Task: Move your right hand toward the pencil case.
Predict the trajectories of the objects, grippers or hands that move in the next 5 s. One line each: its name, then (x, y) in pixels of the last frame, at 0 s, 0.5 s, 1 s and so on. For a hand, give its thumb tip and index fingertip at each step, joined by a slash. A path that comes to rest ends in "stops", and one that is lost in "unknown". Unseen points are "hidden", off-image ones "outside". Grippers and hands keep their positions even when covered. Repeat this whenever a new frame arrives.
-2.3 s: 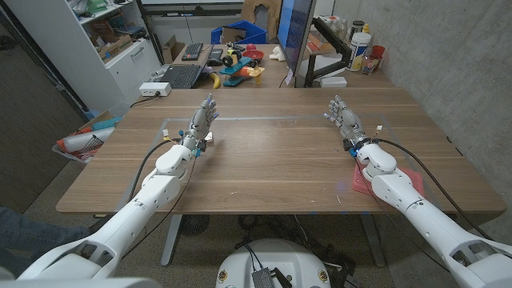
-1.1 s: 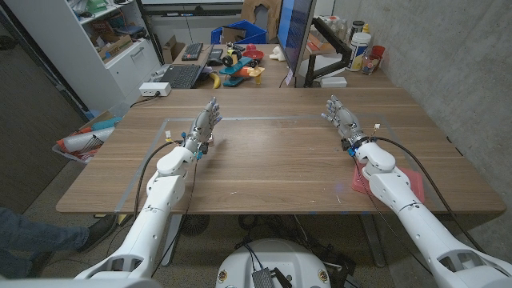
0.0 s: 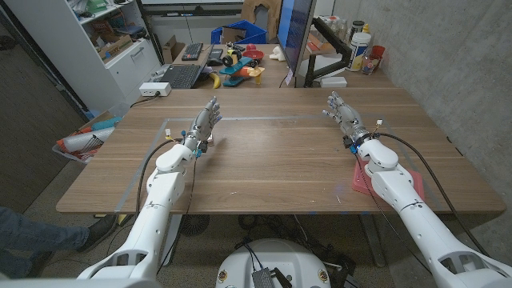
right robot hand: (334, 98)/(334, 92) (336, 98)/(337, 91) (339, 98)/(339, 91) (342, 97)/(342, 90) (342, 97)/(342, 90) (345, 96)/(346, 90) (347, 96)/(347, 90) (348, 96)/(349, 90) (350, 97)/(351, 91) (352, 98)/(353, 92) (356, 100)/(357, 94)

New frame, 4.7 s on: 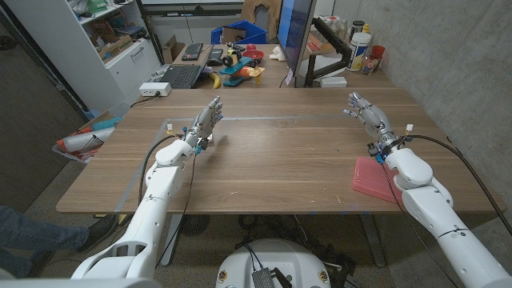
right robot hand: (353, 98)/(354, 93) (358, 101)/(359, 94) (360, 102)/(362, 95) (362, 103)/(364, 96) (364, 104)/(366, 98) (366, 105)/(367, 99) (368, 106)/(369, 100) (370, 107)/(370, 101) (373, 107)/(372, 101) (374, 108)/(373, 102) (375, 110)/(373, 105)

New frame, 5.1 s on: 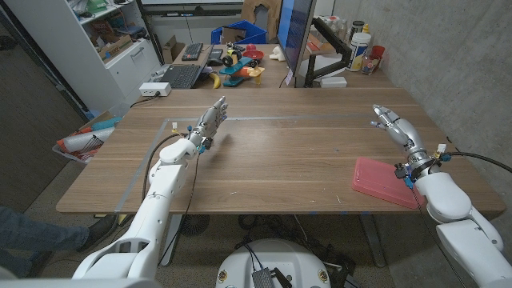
right robot hand: (375, 110)/(374, 106) (374, 112)/(374, 107) (374, 113)/(374, 109) (373, 115)/(374, 111) (372, 116)/(374, 112) (371, 119)/(375, 113) (370, 122)/(376, 115) (369, 125)/(376, 118) (367, 129)/(375, 121) (364, 132)/(373, 124) (361, 136)/(371, 127)

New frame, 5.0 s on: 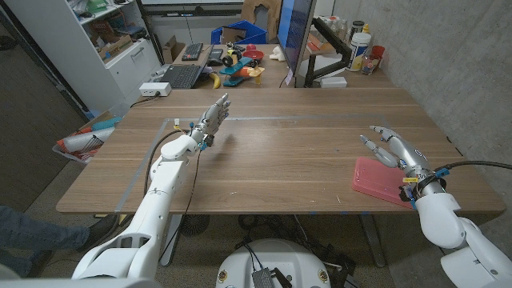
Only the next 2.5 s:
right robot hand: (361, 136)/(370, 127) (358, 138)/(368, 128) (356, 141)/(367, 131) (354, 143)/(365, 133) (353, 145)/(363, 135) (351, 147)/(362, 138)

